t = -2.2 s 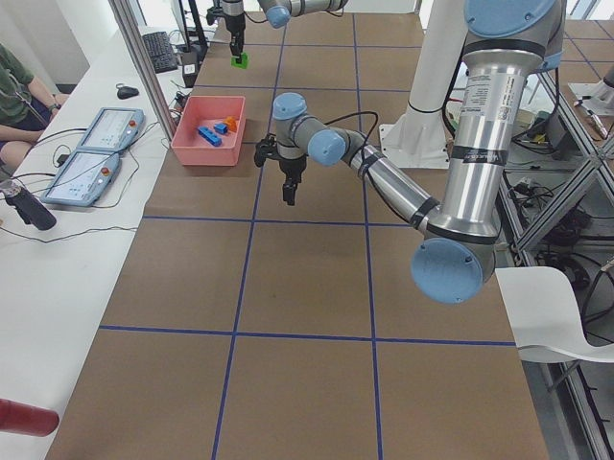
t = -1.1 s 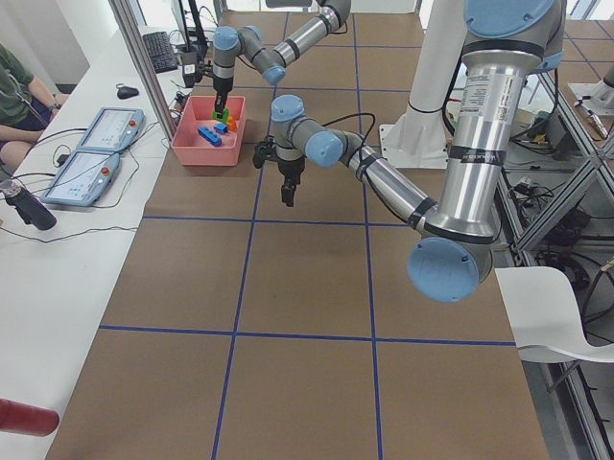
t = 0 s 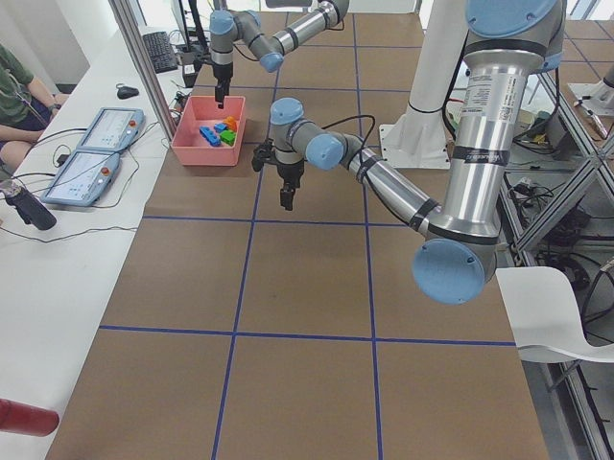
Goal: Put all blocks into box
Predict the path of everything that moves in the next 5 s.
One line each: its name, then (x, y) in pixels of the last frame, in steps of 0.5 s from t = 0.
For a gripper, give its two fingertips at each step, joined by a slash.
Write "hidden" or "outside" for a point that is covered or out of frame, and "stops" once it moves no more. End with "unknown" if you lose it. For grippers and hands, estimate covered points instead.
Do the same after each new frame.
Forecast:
robot's left gripper: (289, 210)/(297, 189) (281, 239)/(293, 217) (268, 297)/(283, 270) (279, 333)/(292, 301) (286, 327)/(298, 294) (287, 332)/(298, 298) (287, 329)/(297, 295) stops
robot's right gripper: (222, 108)/(227, 96) (238, 81)/(240, 70) (261, 51)/(261, 41) (287, 27)/(284, 19) (307, 9)/(305, 2) outside (320, 2)/outside stops

